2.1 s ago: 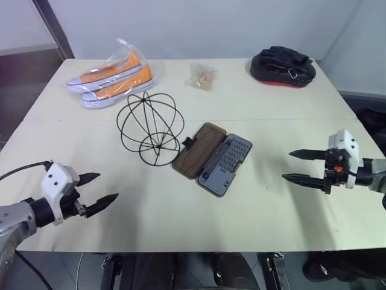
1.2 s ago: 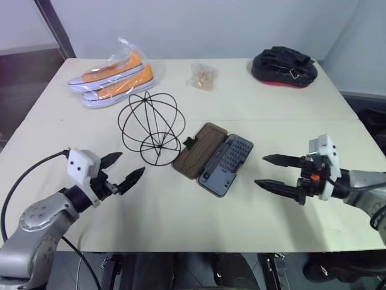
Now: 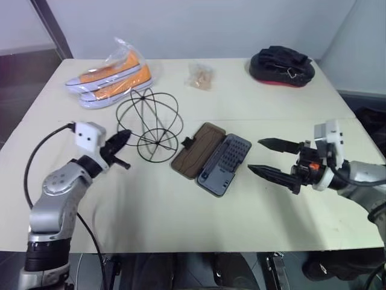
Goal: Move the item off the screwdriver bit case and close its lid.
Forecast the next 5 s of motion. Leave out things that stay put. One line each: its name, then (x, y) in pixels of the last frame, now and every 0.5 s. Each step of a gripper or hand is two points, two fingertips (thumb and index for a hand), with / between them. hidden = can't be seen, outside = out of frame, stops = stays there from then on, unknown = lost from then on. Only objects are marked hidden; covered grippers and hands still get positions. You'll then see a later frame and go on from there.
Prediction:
black wire stand: (150, 124) (51, 128) (47, 130) stops
screwdriver bit case with tinted lid: (212, 159) (212, 159) (212, 159) (212, 159) (212, 159) (212, 159) (212, 159) (212, 159) (210, 167) (204, 191) (203, 183)
left gripper: (130, 130)/(131, 131) (28, 143)/(31, 144) (7, 159)/(41, 158) (59, 159)/(90, 165) (147, 144)/(166, 159) (166, 144)/(183, 157) (171, 146)/(181, 154) (180, 152)/(182, 154) (182, 151)/(183, 152) (187, 158)/(188, 160) (182, 154)/(184, 156)
right gripper: (258, 141)/(247, 166) (249, 134)/(240, 159) (245, 133)/(238, 157) (251, 134)/(244, 158) (261, 136)/(252, 162) (276, 139)/(262, 165) (278, 141)/(263, 166) (278, 141)/(262, 167) (279, 150)/(265, 177) (277, 165)/(268, 197) (272, 169)/(266, 203)

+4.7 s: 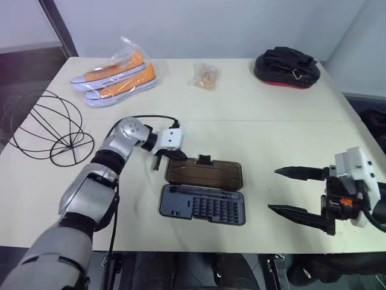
screwdriver bit case with tinted lid: (203, 190) (202, 179) (202, 179) (202, 179) (201, 179) (201, 179) (200, 179) (197, 179) (195, 179) stops
left gripper: (186, 157)/(188, 159) (180, 152)/(181, 153) (185, 128)/(186, 151) (181, 181)/(181, 189) (176, 198)/(176, 201) (176, 197)/(176, 200) (176, 196)/(176, 199) (174, 195)/(173, 197) (172, 193)/(171, 196) (172, 192)/(171, 195) (173, 189)/(173, 203)
right gripper: (274, 171)/(267, 205) (271, 167)/(266, 202) (265, 159)/(260, 192) (248, 149)/(246, 179) (233, 137)/(229, 162) (222, 138)/(219, 156) (214, 140)/(211, 154) (214, 148)/(214, 152) (213, 150)/(214, 152) (218, 148)/(219, 150) (219, 146)/(221, 148)
human hand: outside outside outside outside outside outside (357, 115)/(361, 123) (348, 117)/(358, 127) (343, 116)/(355, 127) (346, 117)/(357, 128) (347, 117)/(358, 128)

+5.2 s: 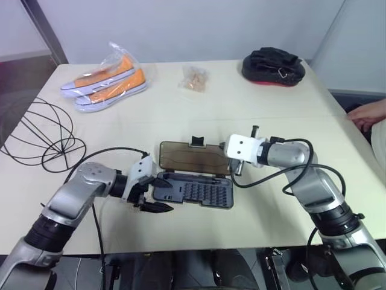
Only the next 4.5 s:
screwdriver bit case with tinted lid: (194, 175) (195, 173) (196, 175) (196, 177) (196, 181) (196, 189) (197, 191) (194, 191) stops
left gripper: (173, 186)/(174, 208) (158, 113)/(164, 121) (165, 125)/(169, 130) (172, 136)/(173, 139) (176, 150)/(176, 153) (174, 172)/(174, 175) (186, 152)/(186, 154) (198, 175)/(197, 176) (198, 173)/(197, 175) (186, 152)/(185, 158)
right gripper: (219, 144)/(220, 147) (221, 145)/(223, 147) (224, 138)/(222, 151) (226, 130)/(221, 155) (242, 140)/(235, 170) (269, 177)/(265, 208) (241, 192)/(238, 212) (185, 204)/(185, 206) (186, 201)/(186, 204) (209, 196)/(208, 204)
human hand: (346, 117)/(357, 128) (349, 117)/(359, 128) (352, 118)/(363, 129) (356, 119)/(366, 131) (357, 120)/(367, 131) (354, 120)/(366, 131) (358, 123)/(370, 134) (354, 120)/(366, 132) stops

